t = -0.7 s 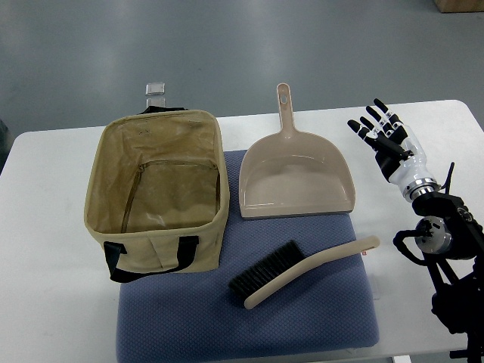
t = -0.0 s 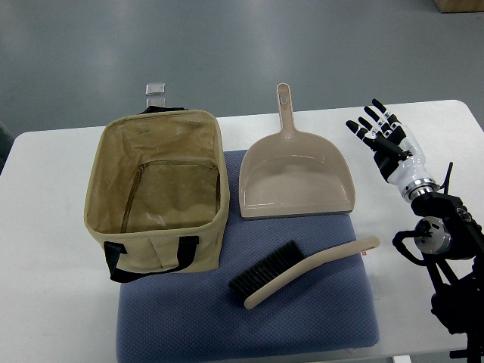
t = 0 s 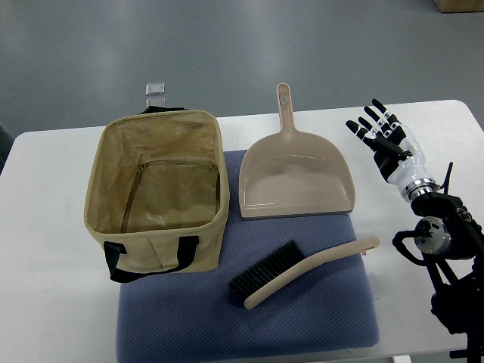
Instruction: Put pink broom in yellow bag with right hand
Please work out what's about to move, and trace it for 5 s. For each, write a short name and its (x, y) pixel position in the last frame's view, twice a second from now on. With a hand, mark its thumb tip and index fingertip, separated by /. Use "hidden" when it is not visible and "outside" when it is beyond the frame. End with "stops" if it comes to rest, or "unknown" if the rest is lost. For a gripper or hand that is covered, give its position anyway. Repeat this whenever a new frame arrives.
pink hand broom with black bristles: (296, 271) (296, 271) (296, 271) (296, 271) (296, 271) (296, 271) (296, 271) (296, 271) (295, 270) (301, 243) (315, 160)
white and black right robot hand: (366, 135)/(374, 100) (353, 141)/(363, 100) (340, 146)/(351, 100) (327, 151)/(340, 100) (333, 209)/(316, 148) (340, 252)/(301, 203) (336, 268)/(297, 235) (338, 267)/(310, 248) (335, 258)/(316, 247) (340, 223)/(326, 214) (358, 139)/(344, 130)

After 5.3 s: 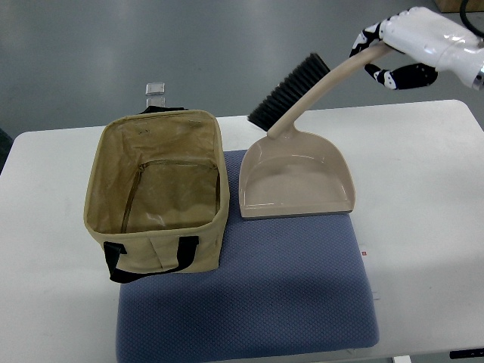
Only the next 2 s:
pink hand broom with black bristles: (318, 87) (231, 126) (183, 156) (179, 172) (180, 174)
white and black right robot hand: (366, 67)/(351, 57) (276, 96)/(260, 88) (224, 121)/(198, 102) (221, 139)/(176, 94) (269, 111)/(260, 50)

